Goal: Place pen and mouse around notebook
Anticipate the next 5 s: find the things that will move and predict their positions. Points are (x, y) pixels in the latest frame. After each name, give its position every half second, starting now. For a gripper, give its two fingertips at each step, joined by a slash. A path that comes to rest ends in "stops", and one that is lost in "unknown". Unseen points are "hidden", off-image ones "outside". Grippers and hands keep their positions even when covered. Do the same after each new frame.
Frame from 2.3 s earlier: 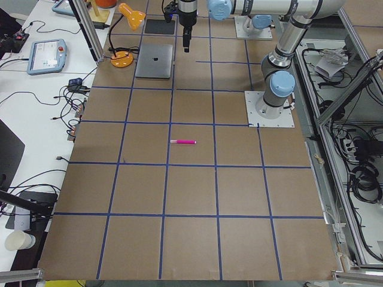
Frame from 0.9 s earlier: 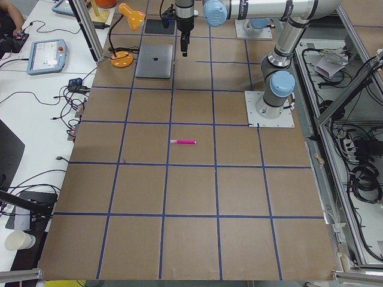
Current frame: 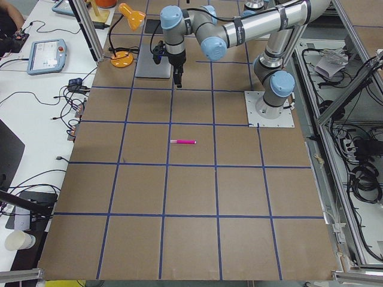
pink pen: (183, 142) (183, 142) (183, 142) (183, 142) (183, 142) (183, 142) (183, 142) (184, 142) (184, 140) (174, 124) (167, 108)
white computer mouse: (190, 13) (190, 13) (190, 13) (190, 13) (188, 12) (179, 10) (170, 8) (162, 13) (157, 25) stops
robot's left gripper: (180, 86)/(181, 73) (179, 115)/(181, 101) (182, 134)/(183, 120) (181, 142)/(181, 127) (180, 145)/(180, 130) (180, 145)/(180, 131) (181, 145)/(181, 134) (182, 145)/(182, 137) (184, 143)/(184, 141) (174, 134)/(174, 131) (165, 108)/(165, 106)
robot's right gripper: (188, 3)/outside (188, 13)/(189, 6) (188, 15)/(189, 8) (190, 16)/(190, 9) (190, 16)/(191, 10) (188, 12)/(188, 7) (175, 5)/(175, 1) (159, 19)/(159, 14) (158, 30)/(158, 25) stops

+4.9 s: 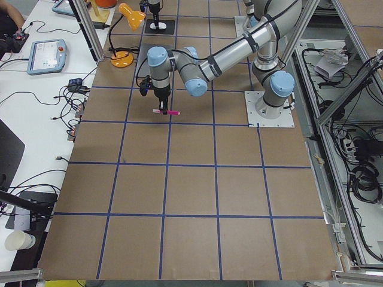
pink pen: (166, 112) (169, 94) (172, 77) (178, 64) (182, 59) (182, 58) (182, 56) (183, 57) (185, 59) stops
robot's left gripper: (165, 113)/(166, 111) (165, 93)/(165, 91) (169, 77)/(169, 75) (179, 65)/(177, 63) (188, 60)/(186, 59) (189, 61)/(187, 60) (185, 59)/(182, 58) (184, 57)/(182, 56) (187, 59)/(185, 59) (189, 61)/(186, 61) (190, 61)/(186, 61)
robot's right gripper: (159, 30)/(159, 25) (159, 30)/(159, 25) (157, 26)/(157, 18) (160, 7)/outside outside outside stops

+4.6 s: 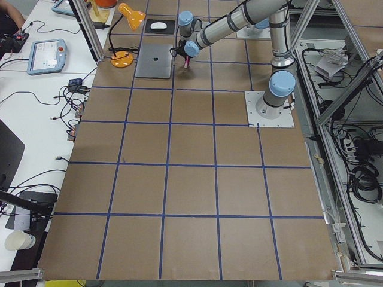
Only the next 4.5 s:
robot's left gripper: (189, 61)/(186, 61) (191, 61)/(186, 60) (190, 59)/(181, 56) (185, 60)/(175, 55) (180, 64)/(172, 55) (176, 66)/(172, 55) (181, 61)/(179, 49) (185, 57)/(184, 44) stops

